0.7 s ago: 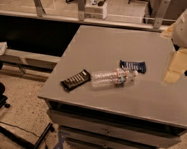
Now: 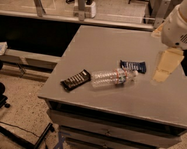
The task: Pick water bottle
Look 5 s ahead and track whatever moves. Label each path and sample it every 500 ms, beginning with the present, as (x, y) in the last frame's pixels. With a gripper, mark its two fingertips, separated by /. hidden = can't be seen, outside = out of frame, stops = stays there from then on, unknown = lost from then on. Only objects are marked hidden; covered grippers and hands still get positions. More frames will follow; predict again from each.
clear plastic water bottle: (113, 77) (113, 77) (113, 77) (113, 77) (113, 77) (113, 77) (114, 79) (115, 77) (119, 70) (124, 62) (132, 57)
robot gripper: (156, 83)/(153, 36) (139, 82)/(137, 36) (127, 84)/(125, 42) (118, 89)/(117, 49) (112, 96)/(112, 57) (109, 99)/(107, 62) (107, 96)/(106, 69) (108, 89)/(106, 72) (112, 80)/(111, 63) (117, 72)/(116, 54) (124, 67)/(124, 47)

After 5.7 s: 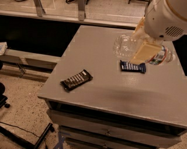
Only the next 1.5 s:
clear plastic water bottle: (143, 51) (146, 51) (148, 51) (150, 51)
robot gripper: (133, 63)/(133, 41) (135, 63)/(135, 41) (137, 62)/(137, 40) (138, 62)/(139, 40)

